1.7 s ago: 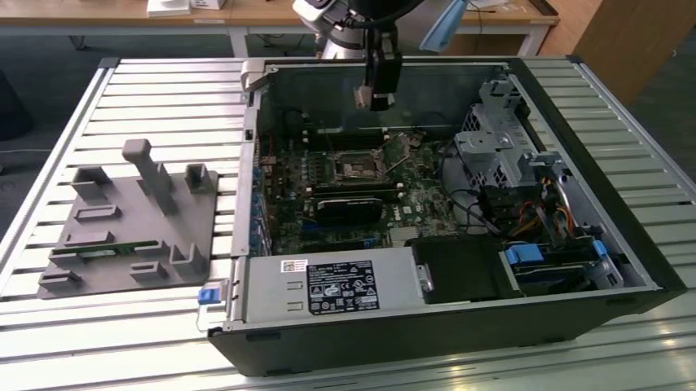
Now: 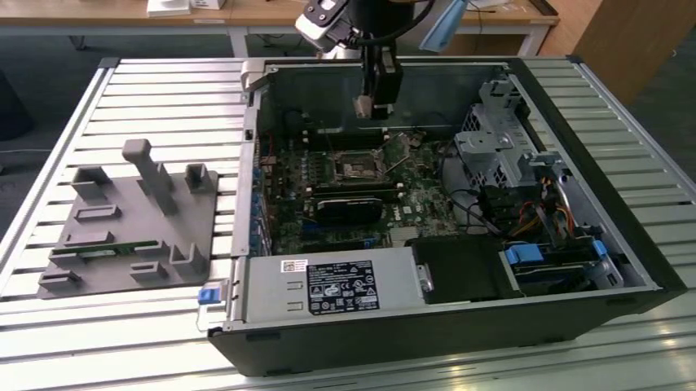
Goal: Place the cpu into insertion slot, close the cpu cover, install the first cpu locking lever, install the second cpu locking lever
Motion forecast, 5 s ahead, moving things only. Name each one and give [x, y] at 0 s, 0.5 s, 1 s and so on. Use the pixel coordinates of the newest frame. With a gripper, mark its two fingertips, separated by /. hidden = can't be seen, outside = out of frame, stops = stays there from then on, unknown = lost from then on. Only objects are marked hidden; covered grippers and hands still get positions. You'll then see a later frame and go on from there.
square silver CPU: [370, 106] [369, 111] [368, 116] [366, 121] [365, 125] [364, 130] [364, 131] stops
gripper: [377, 128]/[371, 107] [376, 132]/[370, 112] [374, 137]/[369, 117] [373, 142]/[367, 121] [372, 146]/[367, 126] [371, 150]/[366, 130] [371, 153]/[365, 132] stops

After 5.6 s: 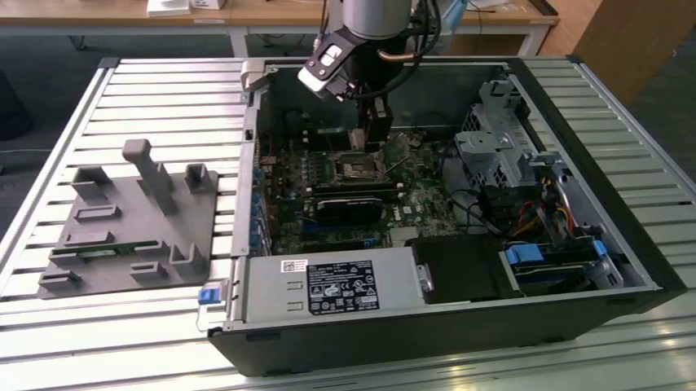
square silver CPU: [364, 138] [364, 139] [364, 140] [363, 142] [363, 142] [363, 143] [363, 145] [362, 147] [362, 149] stops

